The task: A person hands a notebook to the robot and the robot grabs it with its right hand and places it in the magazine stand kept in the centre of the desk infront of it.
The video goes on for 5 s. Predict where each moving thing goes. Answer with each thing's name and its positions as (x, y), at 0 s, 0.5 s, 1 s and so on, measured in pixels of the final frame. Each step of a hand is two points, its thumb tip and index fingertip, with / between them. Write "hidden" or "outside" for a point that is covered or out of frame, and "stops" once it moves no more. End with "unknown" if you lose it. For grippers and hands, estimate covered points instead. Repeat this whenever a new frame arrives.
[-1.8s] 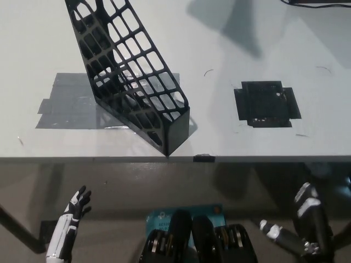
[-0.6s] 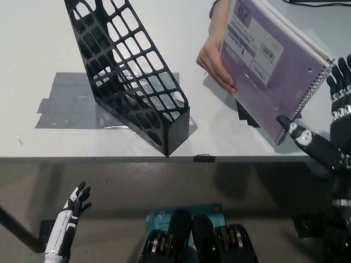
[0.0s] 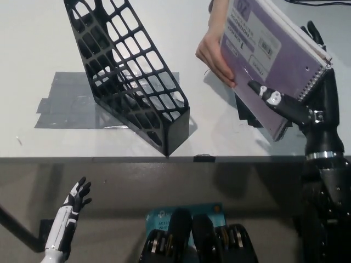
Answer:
purple spiral notebook: (271, 55) (260, 49) (240, 56) (223, 62) (228, 47) (238, 14) (229, 0) (196, 0) (169, 4) (160, 2) (168, 0)
left robot hand: (78, 183)/(84, 178) (77, 179)/(84, 173) (77, 176)/(84, 170) (77, 172)/(83, 166) (77, 169)/(84, 163) (77, 167)/(84, 161) (77, 166)/(84, 160) (76, 163)/(83, 158) stops
right robot hand: (250, 83)/(310, 22) (236, 68)/(292, 9) (228, 65)/(274, 25) (222, 61)/(260, 36) (239, 37)/(274, 20) (261, 5)/(295, 0) (257, 0)/(287, 0) (226, 0)/(257, 0) (200, 0)/(230, 0) (193, 0)/(222, 0) (205, 0)/(233, 0)
human hand: (241, 61)/(234, 79) (228, 55)/(219, 71) (211, 62)/(201, 77) (197, 68)/(188, 82) outside outside outside outside outside outside outside

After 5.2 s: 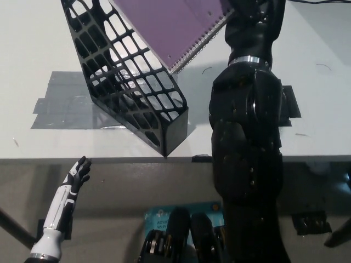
purple spiral notebook: (173, 0) (173, 0) (161, 0) (148, 3) (153, 11) (175, 12) (208, 1) (213, 0) (181, 3) (173, 11) (168, 14)
left robot hand: (77, 162)/(84, 157) (78, 162)/(85, 156) (78, 161)/(85, 155) (78, 160)/(85, 155) (78, 159)/(86, 154) (78, 158)/(86, 153) (78, 158)/(86, 152) (78, 158)/(86, 152) (79, 157)/(86, 152) stops
right robot hand: (211, 0)/(239, 0) (212, 0)/(238, 0) (198, 0)/(224, 0) (182, 0)/(209, 0) (187, 0)/(214, 0) (213, 0)/(240, 0) (248, 0)/(271, 0) (252, 0)/(275, 0) (218, 0)/(244, 0) (207, 0)/(233, 0) (201, 0)/(226, 0)

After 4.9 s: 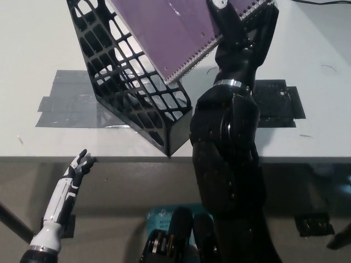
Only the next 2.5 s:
purple spiral notebook: (172, 12) (152, 20) (153, 29) (141, 59) (125, 68) (121, 68)
left robot hand: (78, 156)/(86, 150) (78, 153)/(86, 147) (79, 150)/(86, 143) (80, 150)/(87, 144) stops
right robot hand: (207, 0)/(232, 0) (177, 0)/(203, 0) (168, 0)/(197, 0) (153, 10)/(189, 0) (135, 15)/(192, 0) (208, 0)/(285, 0)

